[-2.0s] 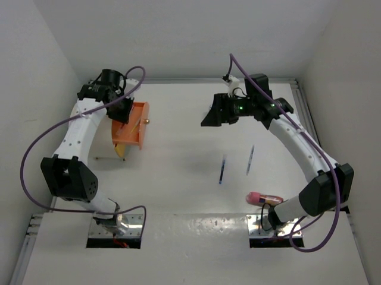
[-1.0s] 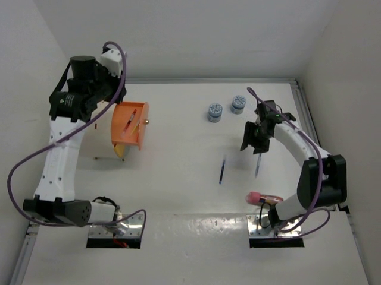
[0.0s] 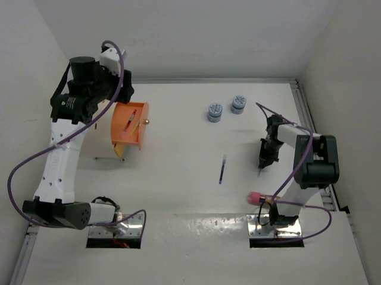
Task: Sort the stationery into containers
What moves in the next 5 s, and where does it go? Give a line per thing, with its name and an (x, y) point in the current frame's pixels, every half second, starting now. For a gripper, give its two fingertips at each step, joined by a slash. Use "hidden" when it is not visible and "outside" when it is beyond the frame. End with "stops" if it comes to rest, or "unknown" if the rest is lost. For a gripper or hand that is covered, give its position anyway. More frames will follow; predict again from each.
light blue pen: (261, 162) (211, 104) (175, 99) (169, 105) (168, 105) (140, 80) (123, 108) (125, 117) (126, 123) (127, 125) (128, 125)
robot's left gripper: (118, 85)/(133, 90) (148, 101)/(159, 107) (161, 96)/(165, 99) (167, 100)/(169, 103) (169, 103)/(169, 104) (135, 74)/(136, 74) (123, 108)/(125, 108) (127, 114)/(128, 115) (124, 118)/(127, 119) (125, 106)/(128, 107) (112, 84)/(128, 90)
robot's right gripper: (261, 167)/(261, 167) (209, 110)/(209, 110) (170, 112)/(170, 112) (168, 114)/(168, 114) (166, 113)/(167, 113) (193, 105)/(200, 105) (204, 117)/(212, 118) (204, 118)/(212, 120) (203, 120)/(212, 123) (205, 122)/(214, 124) (214, 160)/(227, 161)

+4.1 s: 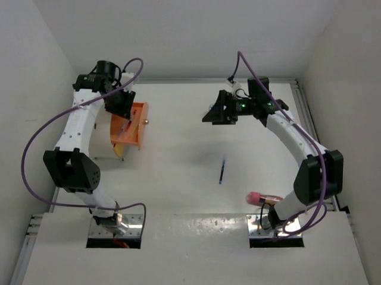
dark blue pen: (222, 169) (222, 169) (222, 169) (221, 169) (217, 168) (216, 168) (202, 149) (180, 122) (175, 122) (173, 120) (160, 101)
robot's left gripper: (122, 116)/(129, 118) (126, 104)/(128, 105) (111, 80)/(127, 86) (112, 84)/(128, 89) (115, 90)/(130, 95) (115, 89)/(131, 95) (139, 97)/(150, 103) (165, 104)/(167, 107) (171, 108)/(173, 112) (176, 113)/(176, 114) (171, 107)/(172, 108)
robot's right gripper: (203, 120)/(212, 123) (206, 123)/(215, 125) (219, 167)/(231, 167) (223, 173)/(233, 173) (215, 169)/(230, 170) (218, 170)/(220, 171) (201, 147)/(201, 147) (177, 127)/(177, 127) (174, 125)/(174, 125) (171, 124)/(171, 124) (169, 125)/(175, 117)

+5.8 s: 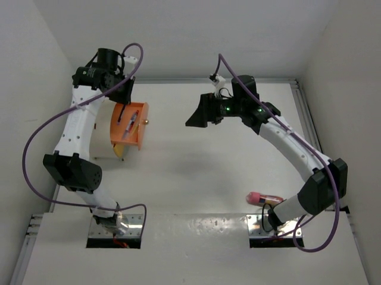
dark blue pen: (124, 106) (122, 117) (124, 120) (126, 122) (126, 122) (126, 122) (126, 122) (123, 121) hidden hidden hidden
orange drawer: (129, 124) (129, 124) (129, 124) (129, 124) (129, 124) (129, 124) (129, 124) (126, 124) (121, 123) (118, 122) (118, 122)
robot's left gripper: (126, 102)/(129, 103) (125, 112)/(128, 113) (126, 114)/(134, 117) (131, 104)/(131, 104) (90, 93)/(92, 93) (86, 113)/(90, 113) (88, 115)/(92, 115) (89, 113)/(93, 113) (90, 110)/(94, 111) (92, 109)/(95, 109) (94, 108)/(97, 108)
robot's right gripper: (187, 123)/(197, 119) (188, 125)/(199, 123) (188, 126)/(200, 123) (189, 127)/(200, 124) (174, 125)/(177, 126) (157, 126)/(161, 128) (149, 126)/(151, 128) (138, 124)/(140, 126) (129, 121)/(131, 124) (118, 121)/(120, 123) (122, 124)/(124, 126)

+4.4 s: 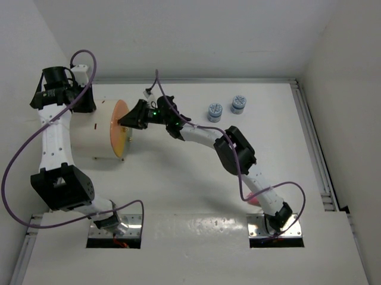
orange drawer: (118, 122) (118, 122) (118, 122) (118, 122) (118, 122) (118, 122) (118, 123) (118, 124) (122, 127) (128, 130) (128, 128)
cream round drawer cabinet: (100, 129) (100, 129) (100, 129) (100, 129) (100, 129) (100, 129) (100, 130) (99, 131) (103, 136) (109, 143) (111, 143)
grey-green drawer: (127, 140) (127, 140) (127, 140) (127, 140) (127, 140) (127, 140) (127, 141) (127, 142) (131, 144) (138, 147) (140, 145)
robot's left gripper: (92, 109)/(95, 109) (93, 108)/(96, 108) (96, 107)/(99, 107) (100, 106)/(103, 106) (103, 105)/(106, 105) (104, 104)/(107, 104) (104, 104)/(107, 104) (105, 103)/(108, 103) (106, 105)/(109, 105) (109, 111)/(111, 111) (106, 108)/(113, 109)
robot's right gripper: (120, 121)/(121, 123) (119, 121)/(121, 124) (134, 124)/(136, 126) (132, 133)/(133, 136) (133, 137)/(136, 143) (131, 134)/(133, 138) (129, 139)/(132, 142) (129, 141)/(130, 142) (136, 143)/(137, 144) (143, 145)/(144, 146) (143, 140)/(144, 142)

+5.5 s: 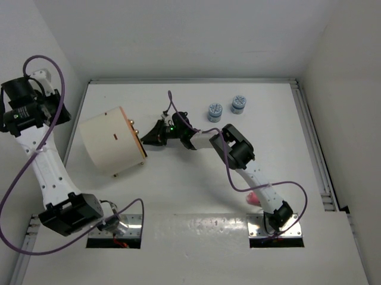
orange drawer: (127, 125) (128, 122) (128, 118) (123, 120) (120, 122) (119, 122) stops
cream round drawer cabinet: (112, 141) (111, 136) (111, 130) (103, 129) (101, 130) stops
grey-green drawer: (141, 143) (139, 139) (137, 136) (131, 139) (128, 140) stops
robot's left gripper: (63, 118)/(69, 116) (69, 144)/(72, 143) (83, 124)/(85, 123) (53, 80)/(68, 79) (101, 113)/(120, 122) (96, 114)/(117, 125) (95, 114)/(116, 124) (96, 114)/(117, 124) (96, 113)/(117, 123) stops
robot's right gripper: (143, 140)/(144, 141) (142, 140)/(143, 141) (140, 135)/(141, 136) (133, 141)/(134, 142) (132, 140)/(132, 140) (129, 135)/(132, 139) (137, 141)/(140, 146) (132, 135)/(134, 138) (130, 137)/(132, 140) stops

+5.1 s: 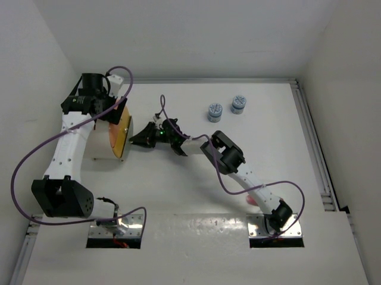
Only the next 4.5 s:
grey-green drawer: (127, 139) (131, 137) (134, 137) stops
robot's left gripper: (96, 113)/(116, 120) (96, 112)/(116, 120) (96, 111)/(116, 119) (95, 110)/(115, 118) (98, 107)/(118, 115) (105, 82)/(127, 94) (118, 88)/(139, 101) (118, 92)/(139, 106) (118, 95)/(138, 109) (118, 96)/(138, 109)
robot's right gripper: (132, 140)/(133, 141) (141, 139)/(141, 141) (147, 140)/(148, 142) (148, 135)/(153, 144) (159, 137)/(166, 145) (175, 139)/(182, 139) (249, 176)/(258, 168) (264, 197)/(273, 184) (256, 196)/(262, 185) (259, 204)/(263, 195)

